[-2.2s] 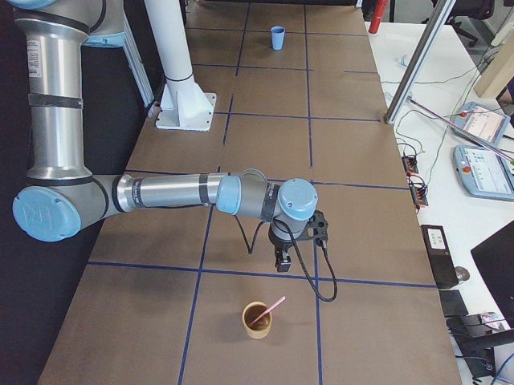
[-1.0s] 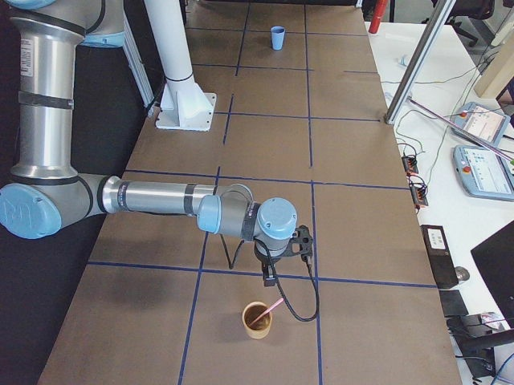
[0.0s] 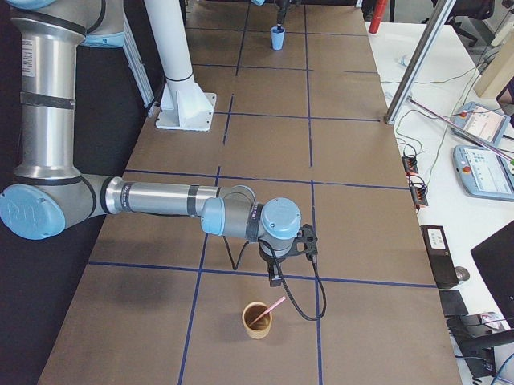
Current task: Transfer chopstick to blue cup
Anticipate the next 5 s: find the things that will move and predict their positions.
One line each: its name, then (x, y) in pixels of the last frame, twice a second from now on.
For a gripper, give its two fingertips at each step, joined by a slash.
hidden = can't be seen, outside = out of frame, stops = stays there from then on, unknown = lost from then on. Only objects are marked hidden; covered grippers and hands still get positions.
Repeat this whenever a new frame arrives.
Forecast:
blue cup: (278, 38) (279, 49) (281, 60) (283, 71) (272, 96) (270, 102) stops
robot's left gripper: (281, 26)/(278, 32) (278, 34)/(277, 36) (287, 36)/(287, 36) (283, 65)/(283, 65) (271, 93)/(271, 93) (267, 99)/(267, 99) (266, 98)/(266, 99) (270, 83)/(270, 90) (272, 73)/(272, 79) stops
robot's right gripper: (269, 249)/(273, 279) (270, 249)/(274, 278) (270, 246)/(274, 275) (266, 238)/(272, 266) (266, 234)/(271, 262) (265, 230)/(270, 259) (264, 233)/(269, 262) (263, 249)/(267, 279) (264, 290)/(272, 321) (267, 302)/(274, 326) (272, 303)/(277, 318)

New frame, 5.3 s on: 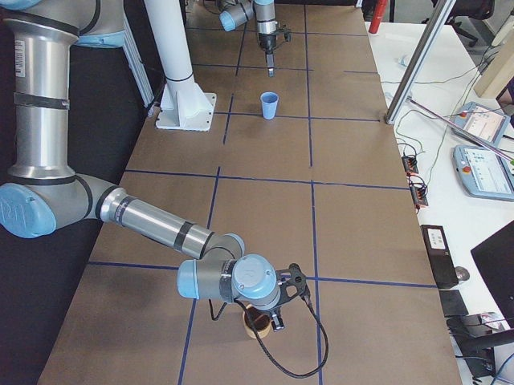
pink chopstick: (267, 312) (269, 313) (272, 311) (284, 252) (295, 194) (306, 136) (293, 104) (282, 84) (276, 85) hidden hidden
robot's left gripper: (270, 71)/(271, 77) (270, 71)/(271, 77) (270, 71)/(271, 77) (270, 71)/(271, 77) (277, 61)/(278, 66) (292, 45)/(295, 48) (295, 42)/(297, 46) (295, 43)/(297, 47) (295, 44)/(296, 47) (294, 44)/(296, 48) (298, 31)/(296, 38)
robot's right gripper: (273, 300)/(278, 315) (275, 300)/(279, 311) (283, 303)/(284, 305) (290, 290)/(291, 293) (298, 236)/(298, 239) (316, 135)/(316, 137) (305, 87)/(305, 89) (287, 79)/(287, 81) (280, 83)/(280, 84) (274, 82)/(275, 92) (282, 94)/(281, 112)

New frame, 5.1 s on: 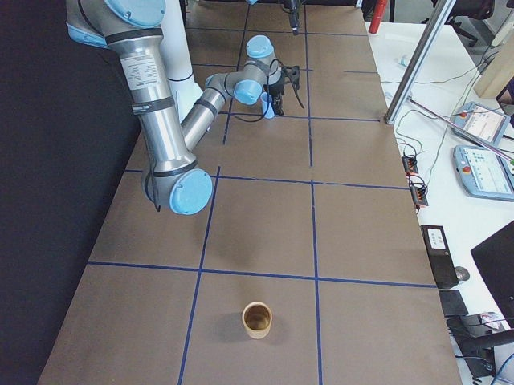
robot's left gripper: (298, 26)/(295, 33) (302, 3)/(296, 11) outside outside outside outside outside outside outside stops
robot's right gripper: (284, 104)/(283, 123) (284, 170)/(290, 191) (274, 234)/(283, 260) (271, 243)/(280, 271) (279, 237)/(287, 265) (283, 237)/(289, 264) (285, 239)/(292, 265) (287, 237)/(295, 263) (289, 232)/(298, 259) (284, 229)/(292, 255) (277, 236)/(283, 263)

